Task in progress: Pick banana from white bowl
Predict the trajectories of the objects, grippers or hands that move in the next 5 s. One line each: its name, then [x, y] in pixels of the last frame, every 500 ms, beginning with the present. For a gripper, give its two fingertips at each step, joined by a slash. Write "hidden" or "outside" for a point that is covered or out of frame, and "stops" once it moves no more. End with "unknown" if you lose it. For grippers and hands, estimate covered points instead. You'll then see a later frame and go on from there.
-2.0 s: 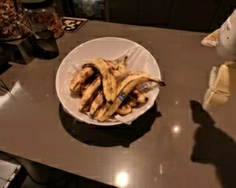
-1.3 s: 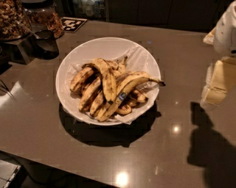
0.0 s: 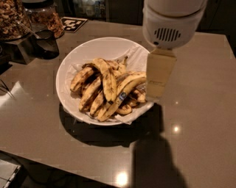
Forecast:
robot gripper: [153, 100]/[163, 40] [147, 103]/[154, 44] [133, 97]/[142, 39] [124, 96]/[135, 38] [117, 94]/[132, 37] [111, 96]/[130, 41] [107, 98]/[130, 45] [103, 97]/[128, 45] [95, 94]/[128, 46] [91, 94]/[126, 51] [91, 94]/[123, 61]

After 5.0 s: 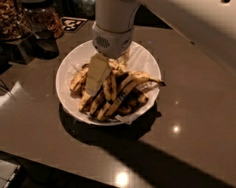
spotted ripe banana: [104, 76] [105, 76] [106, 75] [107, 73] [109, 69] [111, 64] [117, 59] [119, 58] [121, 57] [129, 57] [136, 58]
robot gripper: [91, 94]/[123, 61] [97, 91]/[119, 69] [100, 90]/[116, 72] [102, 86]/[116, 70] [105, 79]/[115, 63] [107, 73]/[115, 58] [114, 68]/[121, 52] [119, 67]/[121, 50] [123, 66]/[122, 48] [131, 67]/[130, 49] [138, 67]/[138, 49]

